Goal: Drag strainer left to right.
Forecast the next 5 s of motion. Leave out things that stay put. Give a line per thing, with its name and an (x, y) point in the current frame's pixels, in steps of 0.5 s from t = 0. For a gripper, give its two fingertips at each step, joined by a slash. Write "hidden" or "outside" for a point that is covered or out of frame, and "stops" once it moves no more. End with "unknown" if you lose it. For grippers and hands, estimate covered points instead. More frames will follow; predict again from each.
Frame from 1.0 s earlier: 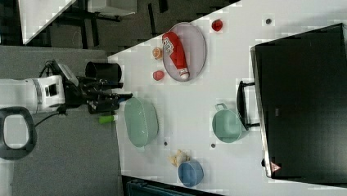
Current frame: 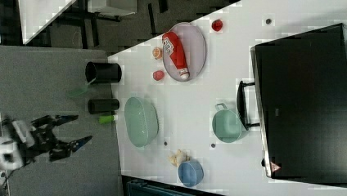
green oval strainer: (141, 121) (141, 121) (141, 121) (141, 121) (143, 121) (147, 120) (150, 118) (157, 115) (169, 113) (182, 113) (191, 112)
black robot gripper: (78, 117)/(92, 137) (99, 120)/(107, 140) (120, 121)/(123, 141) (138, 116)/(141, 135) (147, 112)/(150, 133) (152, 110)/(154, 131) (156, 109)/(159, 130) (163, 103)/(165, 126) (175, 100)/(176, 124) (190, 99)/(190, 124) (194, 98)/(196, 123)

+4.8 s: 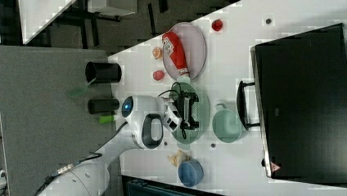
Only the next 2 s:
black robot gripper: (198, 99)/(198, 125) (188, 97)/(192, 120) (176, 95)/(185, 115) (148, 89)/(160, 108) (120, 83)/(135, 101)

